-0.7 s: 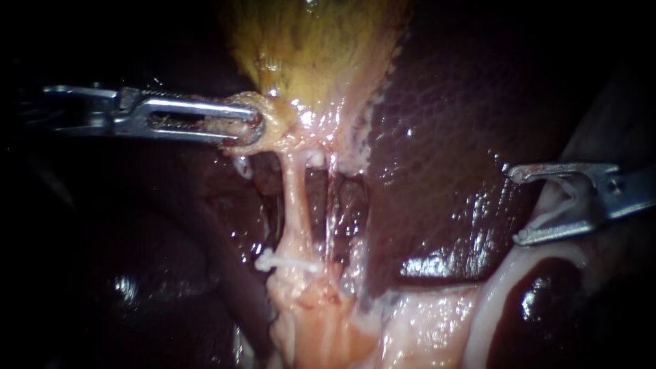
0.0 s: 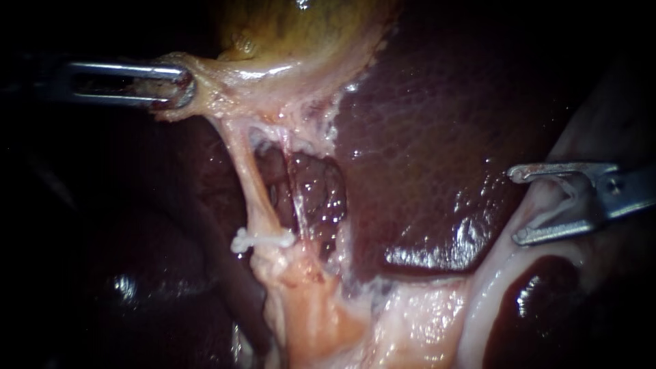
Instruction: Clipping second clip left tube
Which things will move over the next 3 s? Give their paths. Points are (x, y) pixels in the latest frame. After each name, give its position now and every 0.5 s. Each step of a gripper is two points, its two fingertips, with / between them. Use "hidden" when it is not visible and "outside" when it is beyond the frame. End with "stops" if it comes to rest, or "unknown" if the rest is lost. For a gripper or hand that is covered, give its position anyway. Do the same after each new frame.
white surgical clip: (555, 204) (479, 221) (385, 224) (323, 222) (292, 221) (268, 241) (263, 257)
thick pink tube with clip: (253, 186) (254, 186) (257, 188) (259, 190) (258, 190) (254, 195) (253, 200)
left gripper: (195, 84)/(192, 93) (197, 85)/(194, 94) (202, 86)/(199, 96) (206, 87)/(203, 96) (206, 87)/(203, 96) (207, 89)/(204, 98) (207, 93)/(204, 102)
right gripper: (509, 173)/(515, 240) (427, 187)/(432, 263) (337, 193)/(336, 267) (286, 195)/(279, 260) (257, 198)/(252, 258) (228, 219)/(229, 281) (218, 240)/(222, 295)

